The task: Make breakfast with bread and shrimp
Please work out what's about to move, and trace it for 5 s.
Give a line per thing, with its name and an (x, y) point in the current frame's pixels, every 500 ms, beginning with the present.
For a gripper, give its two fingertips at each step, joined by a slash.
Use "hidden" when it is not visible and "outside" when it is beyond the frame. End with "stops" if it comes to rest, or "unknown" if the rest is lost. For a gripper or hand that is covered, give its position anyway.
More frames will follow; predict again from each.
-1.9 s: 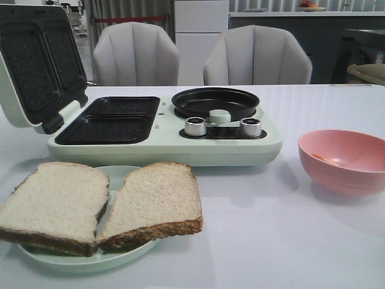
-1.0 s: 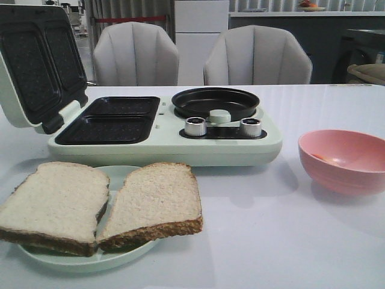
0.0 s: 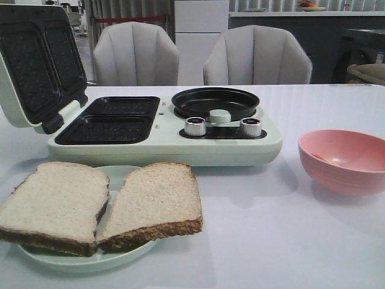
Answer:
bread slice: (55, 208) (55, 208) (55, 208) (55, 208) (55, 208) (55, 208) (55, 208) (57, 206) (64, 184) (93, 81) (103, 18)
robot's left gripper: outside outside outside outside outside outside (26, 194)/outside (22, 203)/(1, 245) (15, 194)/(8, 210) (45, 76)/(44, 90) outside/(65, 1)

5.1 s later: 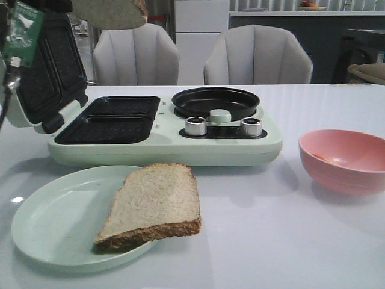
bread slice: (103, 8) (114, 47) (119, 85) (123, 99) (125, 101) (127, 104) stops
robot's left gripper: outside/(62, 3) (88, 42)/(89, 51) (96, 103)/(97, 111) (99, 103)/(100, 111) (100, 87)/(106, 117) (79, 83)/(97, 110) outside outside outside outside outside

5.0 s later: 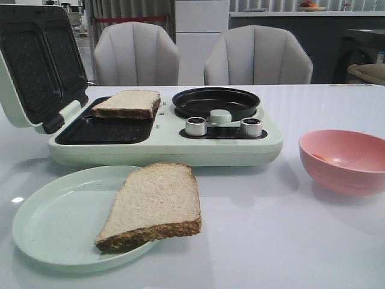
bread slice: (153, 207) (153, 207) (153, 207) (153, 207) (153, 207) (154, 204) (160, 192) (129, 106) (105, 97) (102, 104) (105, 112)
robot's right gripper: outside outside outside (339, 44)/(383, 70) (227, 156)/(271, 175) (170, 180)/(207, 201) (167, 177)/(184, 186) (139, 65)/(152, 79) (113, 57)/(125, 68) (112, 79)/(128, 90) (106, 88)/(132, 99)

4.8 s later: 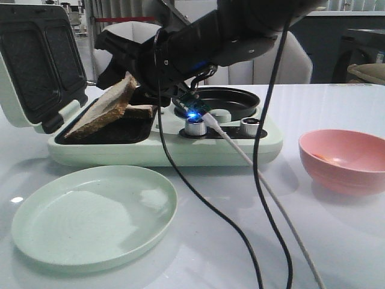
bread slice: (103, 110) (108, 116) (111, 119) stops
robot's right gripper: (100, 82)/(125, 97) (108, 61)/(136, 70) outside outside outside outside outside outside outside stops

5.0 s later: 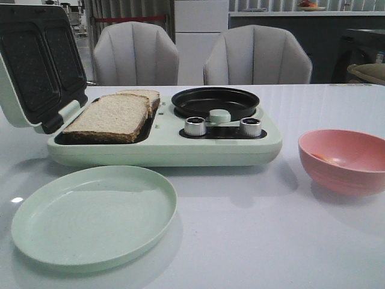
mint green sandwich maker lid: (36, 65) (36, 65) (36, 65) (43, 64) (84, 83) (105, 100) (106, 103) stops
robot's left gripper: outside outside outside (10, 34)/(16, 17) (92, 26)/(99, 11) (133, 67)/(143, 60) (114, 101)/(125, 98) (88, 51)/(95, 50) outside outside outside

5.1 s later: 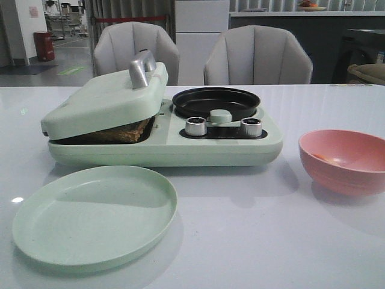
pink bowl with shrimp: (347, 161) (347, 161) (347, 161) (347, 161) (347, 161) (347, 161) (347, 160) (344, 156) (335, 119) (279, 58) (228, 27)
robot's right gripper: outside outside outside outside outside outside (369, 144)/outside (376, 160)/outside (370, 127)/(381, 129) (296, 45)/(306, 45) (255, 24)/(264, 24)

